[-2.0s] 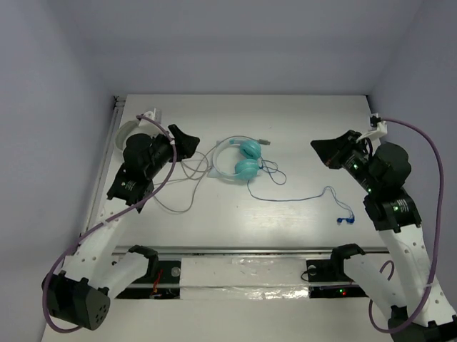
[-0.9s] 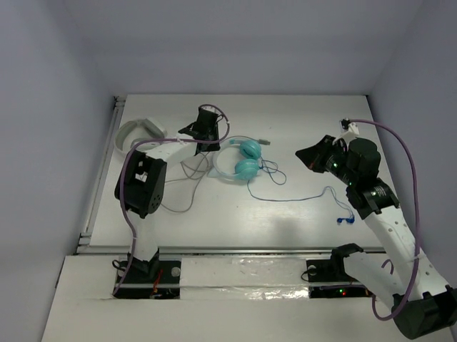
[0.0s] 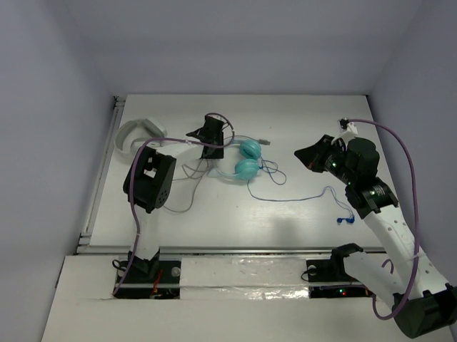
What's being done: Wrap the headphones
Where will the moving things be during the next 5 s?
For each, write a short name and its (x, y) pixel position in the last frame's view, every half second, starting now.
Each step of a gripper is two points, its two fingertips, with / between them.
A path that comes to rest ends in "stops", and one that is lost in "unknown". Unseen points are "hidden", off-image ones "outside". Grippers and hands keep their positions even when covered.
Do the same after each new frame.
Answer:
teal cat-ear headphones: (238, 160) (238, 160) (244, 153) (246, 130) (230, 96) (238, 96) (239, 85) (229, 72) (214, 85) (201, 102) (223, 128)
thin blue earbud cable: (296, 191) (296, 191) (297, 189) (294, 187) (288, 180) (290, 180) (290, 177) (287, 174) (283, 175) (279, 177) (283, 187)
grey USB headset cable: (195, 170) (195, 170) (196, 169) (191, 167) (187, 167) stops
robot's left gripper: (212, 156)/(220, 157) (213, 156)/(220, 156) (217, 156)/(221, 156) (216, 116)/(220, 117) (200, 90)/(204, 90) (209, 92)/(213, 92) (208, 73)/(211, 73) (201, 63)/(205, 63) (190, 77)/(193, 76) (172, 117)/(175, 115) (200, 131)/(204, 130)
robot's right gripper: (295, 151)/(295, 151) (295, 151)/(295, 151) (295, 151)/(295, 151) (289, 147)/(292, 148) (269, 146)/(281, 146) (262, 149)/(274, 148) (250, 157)/(260, 155) (248, 165)/(256, 164) (247, 173)/(247, 173) (249, 186)/(249, 186) (240, 170)/(240, 170)

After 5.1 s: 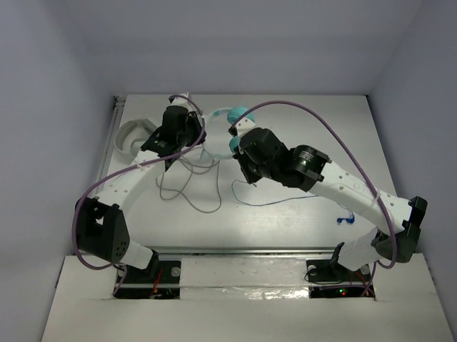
teal cat-ear headphones: (229, 133) (233, 156) (237, 164) (239, 168) (245, 172) (247, 165) (249, 143) (247, 124) (245, 105) (240, 89) (208, 81)
thin blue earbud cable: (284, 189) (283, 195) (284, 195) (284, 194) (283, 191) (283, 185) (281, 176) (277, 164) (274, 151) (271, 142) (254, 154)
robot's left gripper: (202, 133)/(205, 133) (211, 145)/(214, 146) (214, 148)/(217, 149) (220, 150)/(222, 152) (231, 153)/(234, 155) (232, 145)/(234, 147) (230, 123)/(232, 125) (220, 109)/(223, 110) (215, 93)/(218, 94) (209, 82)/(212, 81) (174, 88)/(178, 86)
robot's right gripper: (242, 168)/(242, 168) (251, 160)/(251, 160) (266, 151)/(266, 151) (275, 139)/(275, 139) (273, 139)/(273, 139) (280, 131)/(280, 131) (264, 143)/(273, 141) (245, 157)/(257, 155) (244, 172)/(253, 171) (251, 176)/(252, 176) (243, 199)/(243, 199)

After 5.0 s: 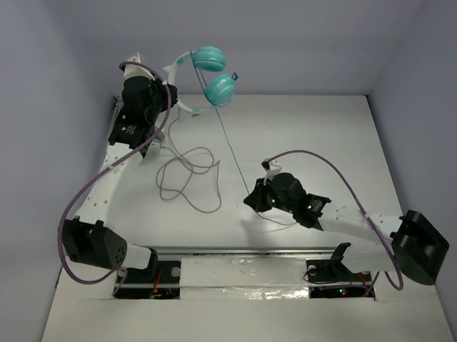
teal cat-ear headphones: (206, 81) (216, 109) (227, 137) (242, 176) (246, 178) (244, 160) (244, 129) (243, 100) (244, 90) (242, 81) (221, 68)
thin blue earbud cable: (253, 155) (258, 159) (264, 164) (274, 182) (275, 182) (269, 177) (258, 149) (251, 123) (250, 117) (249, 111) (232, 113)
robot's left gripper: (172, 89)/(176, 87) (168, 103)/(172, 101) (196, 138)/(200, 138) (215, 159)/(218, 160) (222, 158)/(225, 160) (221, 142)/(224, 144) (221, 110)/(224, 112) (215, 89)/(218, 90) (216, 82)/(219, 82) (213, 76)/(216, 76) (189, 74)/(192, 73)
robot's right gripper: (244, 200)/(244, 200) (246, 189)/(246, 189) (256, 154)/(256, 154) (267, 133)/(267, 133) (275, 135)/(275, 135) (265, 145)/(265, 145) (251, 164)/(255, 163) (250, 177)/(255, 176) (247, 181)/(251, 180) (247, 185)/(247, 185) (237, 203)/(237, 203)

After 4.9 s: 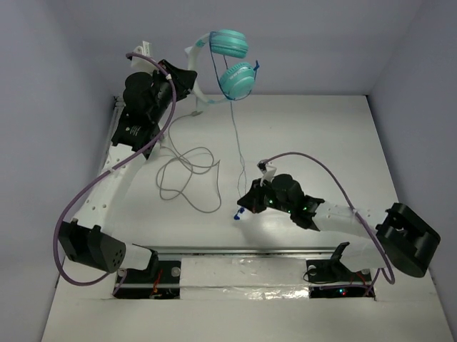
teal cat-ear headphones: (224, 67) (209, 74) (225, 115) (240, 156) (248, 180) (253, 188) (248, 190) (247, 182) (250, 170) (252, 158) (253, 154)
thin blue earbud cable: (233, 111) (226, 118) (236, 137) (247, 159) (255, 168) (258, 179) (255, 185) (251, 182) (252, 172) (253, 161) (255, 158)
robot's left gripper: (192, 73)/(196, 72) (176, 82)/(180, 80) (191, 119)/(194, 118) (214, 150)/(218, 150) (221, 167)/(225, 168) (227, 172)/(231, 173) (222, 173)/(224, 174) (225, 164)/(227, 165) (227, 151)/(230, 152) (231, 140)/(233, 141) (228, 134)/(231, 135)
robot's right gripper: (237, 200)/(237, 200) (243, 210)/(243, 210) (251, 179)/(251, 179) (250, 152)/(250, 152) (259, 129)/(259, 129) (271, 135)/(271, 135) (275, 148)/(275, 148) (268, 155)/(268, 155) (258, 162)/(258, 162) (257, 163)/(261, 162) (256, 163)/(263, 160)

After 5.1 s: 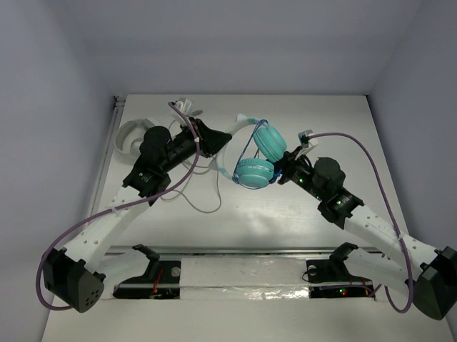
teal cat-ear headphones: (253, 153) (256, 158) (258, 154) (258, 145) (258, 132) (259, 135) (256, 149) (255, 164) (262, 179) (266, 180) (266, 180)
thin blue earbud cable: (255, 157) (257, 162) (259, 159) (259, 152) (260, 141) (261, 144) (257, 156) (257, 167) (265, 182) (271, 185) (271, 185)
robot's left gripper: (228, 134)/(231, 135) (231, 137)/(233, 138) (232, 135)/(235, 136) (228, 129)/(231, 129) (225, 121)/(229, 121) (228, 129)/(232, 128) (225, 154)/(228, 153) (228, 167)/(231, 165) (236, 176)/(239, 176) (239, 177)/(243, 176) (235, 175)/(247, 174)
robot's right gripper: (256, 163)/(264, 160) (249, 168)/(256, 165) (251, 167)/(257, 164) (253, 169)/(255, 169) (254, 170)/(255, 170) (253, 171)/(254, 171) (245, 180)/(246, 180) (241, 181)/(242, 182) (247, 196)/(257, 200) (247, 180)/(264, 181) (281, 173)/(283, 174)

